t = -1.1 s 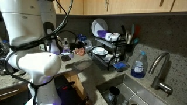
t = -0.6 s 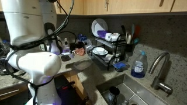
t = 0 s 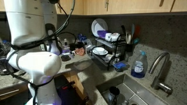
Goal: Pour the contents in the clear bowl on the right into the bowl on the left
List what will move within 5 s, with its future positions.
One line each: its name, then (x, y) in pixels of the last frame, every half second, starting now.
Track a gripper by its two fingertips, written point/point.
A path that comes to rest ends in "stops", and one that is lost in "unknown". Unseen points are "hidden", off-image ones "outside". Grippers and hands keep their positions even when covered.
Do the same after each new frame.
clear round plastic bowl: (88, 46) (90, 50) (94, 54) (96, 54) (96, 57) (95, 61) (94, 67) (94, 69) stops
gripper: (87, 44)/(87, 44) (89, 49)/(88, 49) (95, 53)/(94, 53) (98, 53)/(97, 53) (98, 56)/(98, 56) (98, 61)/(98, 61) (97, 67)/(96, 67) (99, 71)/(98, 70) stops

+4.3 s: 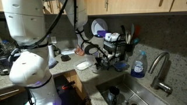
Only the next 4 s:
clear round plastic bowl: (95, 68) (94, 69) (94, 70) (93, 71) (91, 71) stops
gripper: (98, 69)/(98, 68) (98, 69)/(98, 69) (97, 71)/(96, 70) (95, 73)/(94, 72) (95, 74)/(93, 73) (96, 75)/(93, 70) (98, 71)/(94, 65) (98, 67)/(93, 62) (97, 64)/(91, 59)

